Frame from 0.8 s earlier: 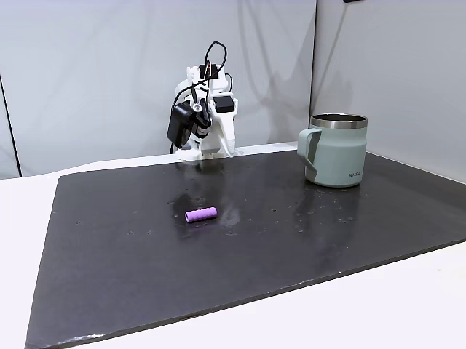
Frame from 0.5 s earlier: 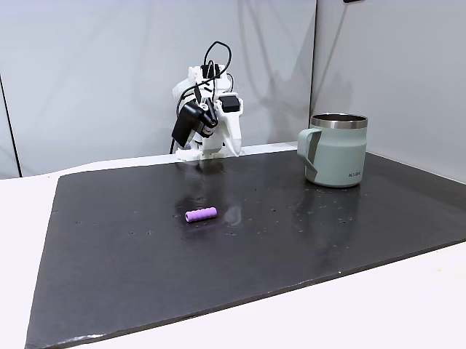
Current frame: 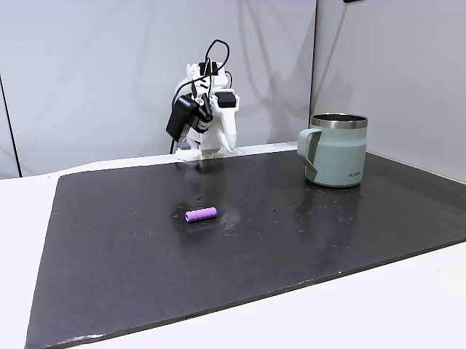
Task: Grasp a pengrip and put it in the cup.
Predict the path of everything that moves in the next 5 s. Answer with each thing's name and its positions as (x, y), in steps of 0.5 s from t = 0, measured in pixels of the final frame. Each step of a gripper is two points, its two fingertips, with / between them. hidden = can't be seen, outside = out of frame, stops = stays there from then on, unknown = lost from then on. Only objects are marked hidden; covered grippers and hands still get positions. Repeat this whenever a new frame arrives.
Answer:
purple pen grip: (201, 214) (201, 214) (201, 214) (201, 214) (201, 214) (201, 214) (203, 210) (213, 186) (223, 163) (267, 105) (316, 74)
white robot gripper: (233, 151)/(231, 152) (220, 110)/(218, 111) (208, 116)/(206, 115) (199, 128)/(196, 125) (204, 160)/(198, 155) (208, 191)/(200, 186) (213, 212)/(202, 206) (218, 188)/(210, 183) (222, 164)/(217, 160) (266, 106)/(259, 105) (317, 72)/(308, 74)

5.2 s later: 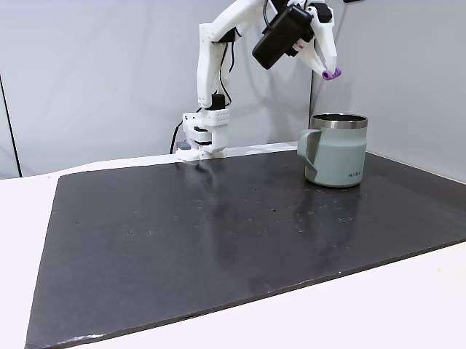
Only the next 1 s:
purple pen grip: (331, 74) (331, 95) hidden
white robot gripper: (333, 72)/(324, 74) (333, 94)/(324, 96) (343, 92)/(326, 99)

